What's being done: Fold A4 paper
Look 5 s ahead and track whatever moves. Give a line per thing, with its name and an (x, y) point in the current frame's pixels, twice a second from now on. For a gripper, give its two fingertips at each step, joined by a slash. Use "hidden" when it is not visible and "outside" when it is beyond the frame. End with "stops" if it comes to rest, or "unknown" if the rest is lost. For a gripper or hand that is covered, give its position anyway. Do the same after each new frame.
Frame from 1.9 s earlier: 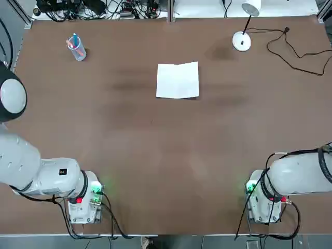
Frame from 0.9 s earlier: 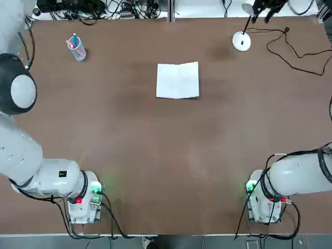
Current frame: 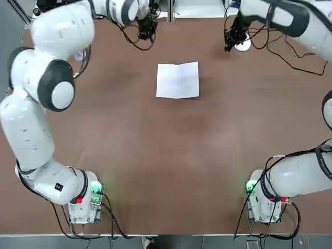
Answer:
left gripper: (146, 40)/(153, 42) (156, 54)/(159, 55) (158, 58)/(160, 59) (160, 64)/(162, 65) (160, 69)/(162, 69) stops
right gripper: (226, 51)/(229, 51) (219, 66)/(221, 67) (209, 75)/(211, 76) (204, 81)/(205, 83) (203, 83)/(204, 85) (200, 83)/(202, 86) (199, 80)/(201, 84) (198, 80)/(200, 84) (197, 79)/(199, 82) (195, 76)/(197, 80) (194, 74)/(196, 77)

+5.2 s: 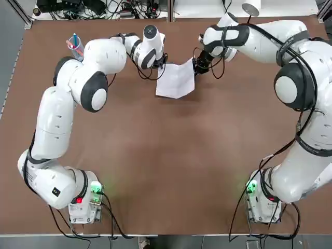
white A4 paper sheet: (176, 79) (172, 79) (169, 78) (168, 79) stops
left gripper: (161, 68)/(163, 68) (161, 68)/(163, 68) (161, 68)/(163, 68) (157, 66)/(159, 67) (152, 64)/(155, 64) (145, 58)/(148, 58) (136, 46)/(146, 43) (128, 32)/(142, 24) (120, 30)/(135, 21) (108, 27)/(123, 20) (96, 24)/(112, 20)
right gripper: (193, 73)/(195, 76) (184, 72)/(186, 75) (177, 79)/(179, 82) (175, 85)/(177, 87) (174, 90)/(175, 92) (173, 93)/(175, 94) (173, 90)/(174, 92) (171, 80)/(173, 82) (174, 76)/(175, 77) (174, 73)/(175, 74) (173, 70)/(175, 72)

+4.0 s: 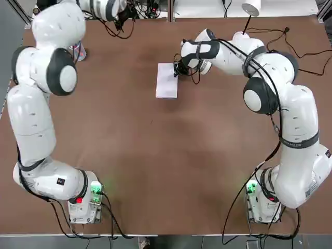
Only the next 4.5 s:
left gripper: (120, 30)/(135, 21) (108, 27)/(123, 20) (96, 24)/(112, 20) (85, 21)/(101, 19) (78, 19)/(95, 17) (70, 17)/(88, 15) (62, 15)/(81, 14) (57, 14)/(77, 13) stops
right gripper: (174, 76)/(175, 77) (174, 73)/(175, 74) (173, 70)/(175, 72) (174, 66)/(176, 68) (179, 57)/(181, 59) (184, 49)/(186, 51) (212, 36)/(217, 36) (254, 22)/(268, 20) (276, 13)/(294, 12) (282, 10)/(301, 9)

